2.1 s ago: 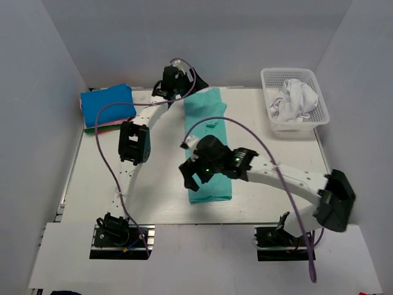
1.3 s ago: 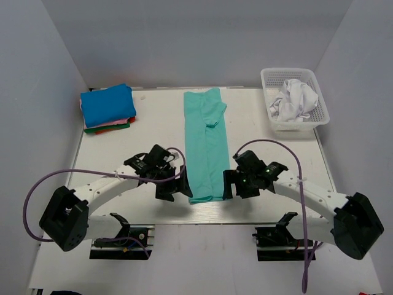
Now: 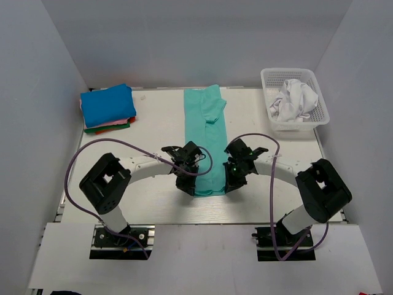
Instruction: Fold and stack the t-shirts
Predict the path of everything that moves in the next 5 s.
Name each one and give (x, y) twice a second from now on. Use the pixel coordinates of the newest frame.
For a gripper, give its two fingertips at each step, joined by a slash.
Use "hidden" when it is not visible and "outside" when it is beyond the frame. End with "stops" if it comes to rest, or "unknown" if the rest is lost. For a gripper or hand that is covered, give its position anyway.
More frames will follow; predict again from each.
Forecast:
teal t-shirt: (206, 141) (207, 130) (205, 121) (202, 116) (202, 116) (202, 116) (203, 115) (204, 113) (204, 113) (204, 114) (204, 130)
robot's left gripper: (194, 194)/(194, 194) (196, 170)/(196, 170) (189, 128)/(189, 128) (188, 111)/(188, 111) (179, 106)/(195, 104) (162, 133)/(180, 129) (159, 143)/(177, 139) (169, 135)/(186, 132) (175, 139)/(186, 137) (183, 140)/(184, 140) (181, 159)/(181, 159)
robot's right gripper: (226, 191)/(226, 191) (223, 166)/(223, 166) (221, 127)/(221, 127) (218, 116)/(218, 116) (207, 114)/(222, 116) (194, 124)/(208, 125) (194, 112)/(208, 112) (207, 114)/(223, 115) (214, 135)/(228, 136) (218, 142)/(222, 142) (224, 159)/(224, 159)

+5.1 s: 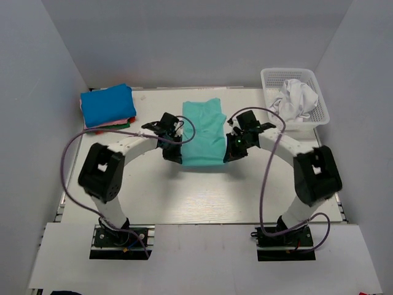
teal t-shirt: (204, 133) (207, 164) (206, 162) (205, 162) (201, 167) (202, 158) (208, 141) (209, 139) (201, 147) (201, 152) (204, 141)
robot's left gripper: (181, 162)/(181, 162) (181, 159)/(181, 159) (184, 145)/(184, 145) (170, 179)/(170, 179) (171, 169)/(171, 169) (180, 140)/(180, 140) (186, 122)/(186, 122) (174, 145)/(174, 145) (173, 162)/(173, 162) (177, 140)/(177, 140) (186, 118)/(186, 118)
robot's right gripper: (225, 161)/(225, 161) (233, 168)/(233, 168) (228, 164)/(228, 164) (225, 192)/(225, 192) (220, 181)/(220, 181) (222, 160)/(222, 160) (222, 146)/(222, 146) (222, 145)/(222, 145) (224, 164)/(224, 164) (221, 149)/(221, 149) (222, 139)/(222, 139)

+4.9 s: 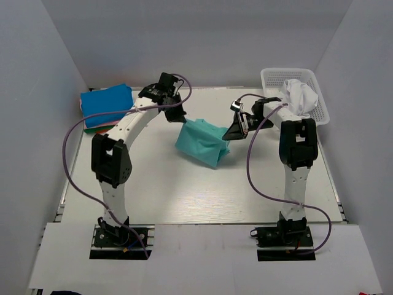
teal t-shirt: (203, 141) (204, 141) (201, 147) (194, 165) (186, 177) (184, 169) (179, 156) (179, 156) (179, 156) (176, 158) (173, 159)
robot's left gripper: (184, 120)/(184, 120) (187, 122)/(187, 122) (176, 137)/(176, 137) (169, 172)/(169, 172) (163, 166)/(163, 166) (158, 154)/(158, 154) (151, 139)/(165, 127) (148, 148)/(165, 141) (153, 146)/(165, 141) (162, 143)/(162, 143) (158, 150)/(158, 150)
robot's right gripper: (222, 139)/(222, 139) (226, 146)/(226, 146) (225, 157)/(225, 157) (226, 178)/(226, 178) (212, 172)/(212, 172) (207, 160)/(207, 160) (198, 131)/(208, 132) (199, 148)/(211, 144) (193, 158)/(203, 156) (189, 151)/(189, 151) (191, 159)/(191, 159)

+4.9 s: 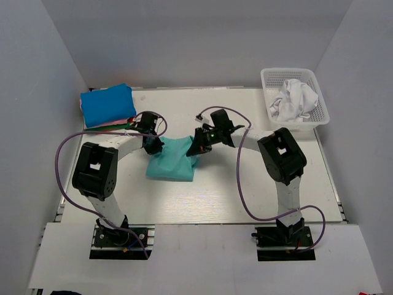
teal t-shirt: (173, 159) (173, 160) (172, 160) (171, 162) (168, 167) stops
robot's left gripper: (159, 150)/(159, 150) (156, 149)/(156, 149) (154, 152)/(154, 152) (152, 156)/(152, 156) (151, 160)/(151, 160) (149, 160)/(149, 160) (134, 153)/(149, 139) (136, 154)/(154, 143) (134, 172)/(151, 160) (136, 179)/(150, 166) (140, 180)/(151, 170)
robot's right gripper: (187, 154)/(187, 154) (190, 156)/(198, 158) (187, 165)/(198, 164) (187, 160)/(190, 159) (185, 165)/(186, 165) (184, 159)/(189, 163) (202, 131)/(219, 127) (201, 138)/(217, 133) (181, 170)/(195, 163) (180, 179)/(192, 174) (178, 174)/(181, 173)

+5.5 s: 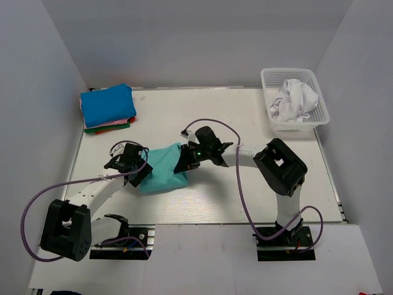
teal t-shirt: (164, 169) (165, 169) (167, 168) (167, 168) (167, 168) (167, 166) (169, 164) (170, 163) (171, 162) (170, 160) (164, 151)
robot's left gripper: (141, 180)/(150, 171) (140, 179)/(149, 170) (138, 177)/(148, 167) (137, 166)/(144, 160) (142, 161)/(143, 161) (145, 151)/(145, 151) (143, 157)/(143, 157) (137, 150)/(152, 141) (145, 167)/(162, 159) (144, 171)/(160, 163) (155, 156)/(155, 156)
robot's right gripper: (174, 171)/(174, 171) (180, 172)/(181, 172) (179, 172)/(187, 171) (181, 163)/(193, 160) (174, 150)/(182, 148) (178, 149)/(178, 149) (181, 147)/(181, 147) (177, 140)/(189, 141) (182, 126)/(195, 126) (188, 132)/(202, 131) (199, 130)/(214, 130)

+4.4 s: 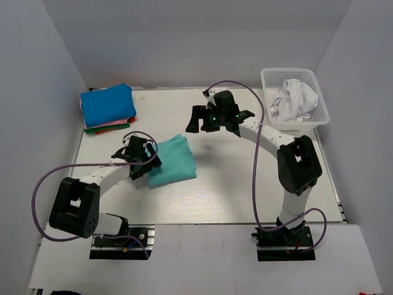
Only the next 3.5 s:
teal t-shirt: (171, 162) (165, 153) (159, 143) (138, 116) (118, 90) (114, 97) (112, 100) (111, 101)
robot's left gripper: (143, 174)/(159, 164) (156, 157)/(156, 157) (145, 129)/(145, 129) (125, 98)/(125, 98) (111, 78)/(111, 78) (100, 92)/(100, 92) (73, 89)/(92, 85) (108, 96)/(126, 90)
robot's right gripper: (187, 130)/(201, 129) (196, 130)/(211, 130) (207, 130)/(222, 130) (212, 129)/(228, 129) (208, 118)/(224, 119) (205, 112)/(221, 113) (205, 113)/(221, 113) (211, 116)/(227, 116)

